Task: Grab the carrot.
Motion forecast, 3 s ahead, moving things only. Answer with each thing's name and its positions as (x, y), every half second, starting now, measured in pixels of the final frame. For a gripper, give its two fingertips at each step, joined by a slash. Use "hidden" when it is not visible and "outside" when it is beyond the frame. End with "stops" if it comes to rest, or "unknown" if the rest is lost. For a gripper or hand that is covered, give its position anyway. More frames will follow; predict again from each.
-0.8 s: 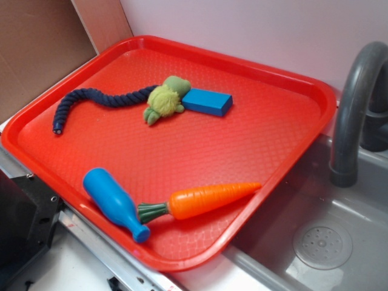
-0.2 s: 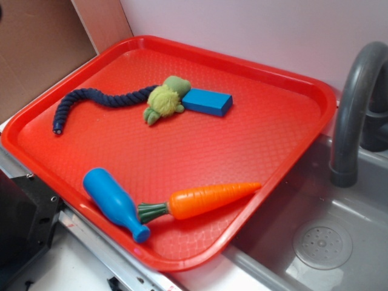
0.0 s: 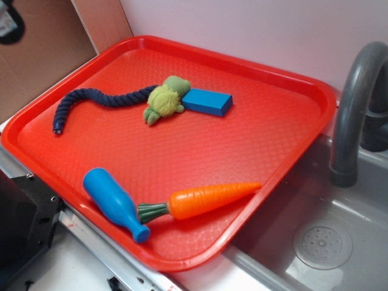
orange toy carrot: (199, 201) (199, 201) (199, 201) (196, 196) (196, 192) (199, 189) (168, 99)
robot's right gripper: (10, 6)/(25, 27) (95, 74)/(108, 110) (158, 130)/(175, 172) (183, 174)/(196, 221) (188, 185)/(200, 228) (193, 184)/(204, 218) (158, 100)/(175, 122)

